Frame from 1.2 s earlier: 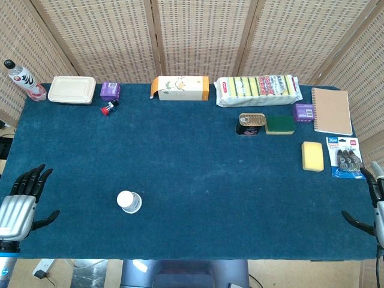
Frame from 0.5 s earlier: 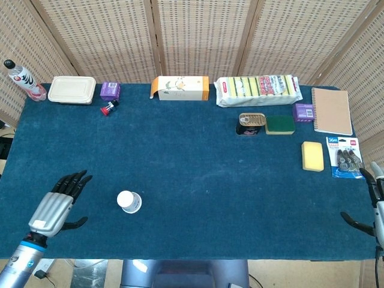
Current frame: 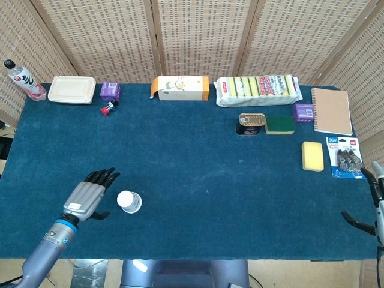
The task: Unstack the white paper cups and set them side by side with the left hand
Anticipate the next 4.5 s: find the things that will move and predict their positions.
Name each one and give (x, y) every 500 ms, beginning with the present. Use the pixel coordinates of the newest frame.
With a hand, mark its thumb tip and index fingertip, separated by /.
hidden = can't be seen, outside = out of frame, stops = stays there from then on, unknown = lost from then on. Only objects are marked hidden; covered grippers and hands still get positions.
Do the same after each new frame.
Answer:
white paper cup: (129, 202) (129, 202) (129, 202) (128, 198) (120, 190) (108, 193) (103, 198) (108, 197) stops
left robot hand: (109, 213)/(119, 174) (121, 212)/(131, 183) (123, 209)/(132, 187) (122, 206)/(130, 185) (113, 200)/(120, 179) (100, 202)/(106, 181) (96, 206)/(101, 186) (102, 205)/(107, 185) (101, 205)/(105, 179) (92, 205)/(93, 166)

